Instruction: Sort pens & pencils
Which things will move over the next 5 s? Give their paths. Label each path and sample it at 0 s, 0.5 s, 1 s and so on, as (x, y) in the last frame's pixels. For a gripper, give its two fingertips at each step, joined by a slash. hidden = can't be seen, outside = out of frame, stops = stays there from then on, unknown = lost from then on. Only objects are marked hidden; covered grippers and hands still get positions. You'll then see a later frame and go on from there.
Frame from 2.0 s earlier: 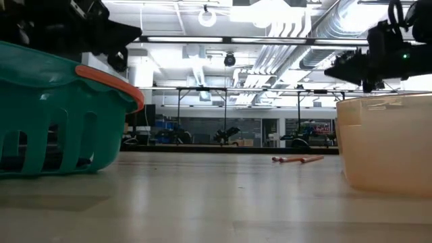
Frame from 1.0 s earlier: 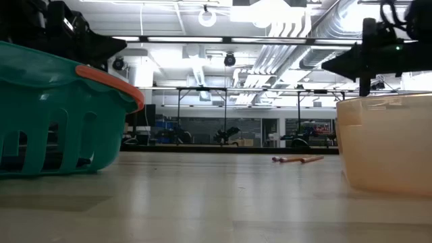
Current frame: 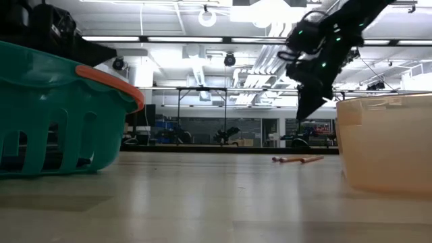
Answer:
orange pencil: (286, 159) (286, 159) (286, 159) (286, 159) (289, 159) (295, 159) (287, 139) (303, 85) (375, 69) hidden hidden
orange pencil: (313, 159) (313, 159) (313, 159) (313, 159) (313, 159) (332, 161) (352, 163) (369, 165) (376, 165) stops
orange pencil: (295, 159) (295, 159) (295, 159) (295, 159) (297, 159) (312, 160) (319, 160) stops
robot's left gripper: (116, 50)/(116, 50) (115, 59)/(115, 59) stops
robot's right gripper: (297, 119)/(299, 119) (293, 130)/(292, 130) (285, 143)/(282, 142) (296, 147)/(291, 145) (296, 157)/(291, 156) (295, 160)/(294, 160) (277, 137)/(277, 137) (291, 82)/(291, 82) (369, 73)/(369, 73) outside outside

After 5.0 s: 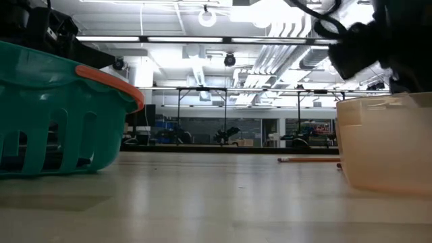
orange pencil: (376, 165) (376, 165) (376, 165) (375, 165) (374, 165) (371, 165) (356, 143) (341, 86) (406, 76) hidden hidden
robot's right gripper: outside (399, 99)/(396, 102) (405, 137)/(398, 137) (407, 153)/(393, 153) (393, 167)/(379, 165) (383, 166)/(380, 166) (360, 143)/(360, 143) (347, 85)/(347, 85) (422, 76)/(422, 76) outside outside

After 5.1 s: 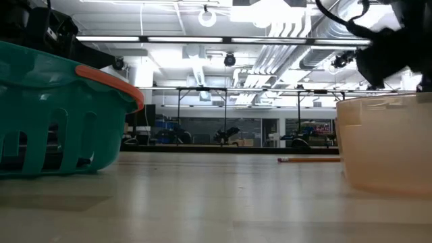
orange pencil: (319, 160) (319, 160) (319, 160) (317, 160) (315, 159) (311, 121) (309, 66) hidden hidden hidden hidden
robot's right gripper: outside (314, 88)/(315, 92) (304, 128)/(303, 130) (319, 156)/(315, 155) (318, 160)/(318, 160) (312, 117)/(312, 117) (304, 66)/(304, 67) (424, 87)/(424, 87) outside (422, 124)/(418, 127) (288, 35)/(286, 40)

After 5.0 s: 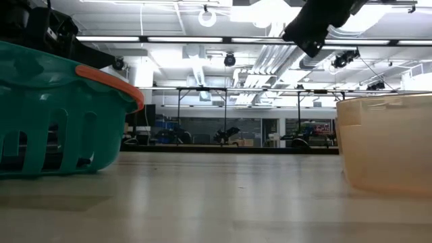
robot's right gripper: (288, 35)/(286, 40) (309, 55)/(308, 57) (323, 67)/(322, 69) (327, 66)/(326, 67) stops

